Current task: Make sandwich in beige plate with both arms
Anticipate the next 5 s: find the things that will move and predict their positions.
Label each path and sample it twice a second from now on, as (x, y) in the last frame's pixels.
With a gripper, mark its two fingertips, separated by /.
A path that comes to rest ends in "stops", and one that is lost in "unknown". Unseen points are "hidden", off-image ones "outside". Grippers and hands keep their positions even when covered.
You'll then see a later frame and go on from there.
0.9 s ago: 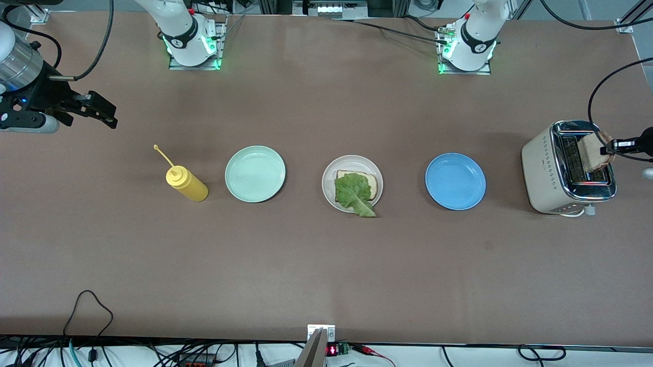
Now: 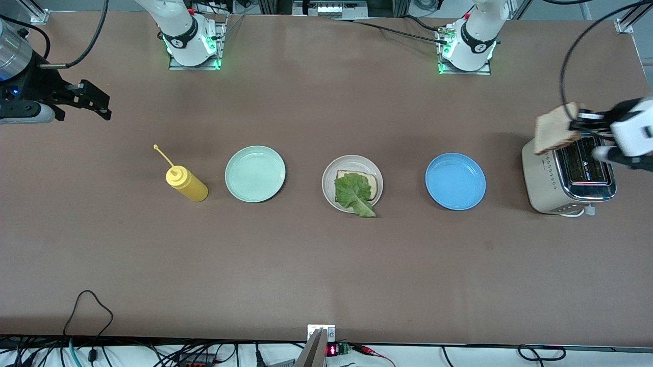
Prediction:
slice of toast: (556, 128) (455, 132) (378, 152) (362, 163) (354, 171) (354, 174) stops
robot's left gripper: (569, 126)/(572, 127) (469, 135)/(471, 136) (390, 158)/(392, 158) (372, 172)/(373, 173) (369, 176)/(370, 177) (369, 179)/(370, 180) (368, 179)/(371, 182) (374, 179)/(381, 189) (392, 182)/(401, 196) (419, 170)/(439, 186) (460, 160)/(488, 176)

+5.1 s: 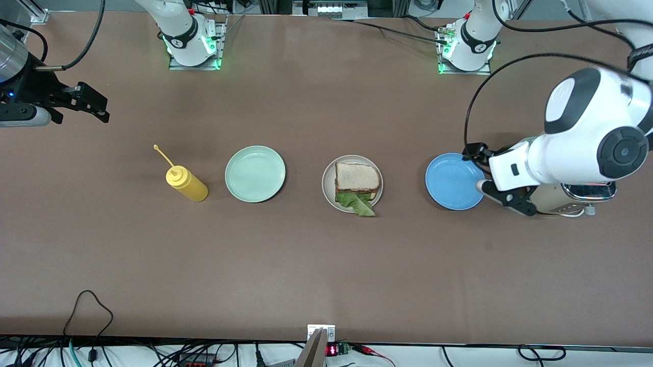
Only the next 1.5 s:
robot's left gripper: (466, 157)/(496, 173) (508, 137)/(550, 145) (539, 125)/(582, 127) (521, 129)/(563, 133)

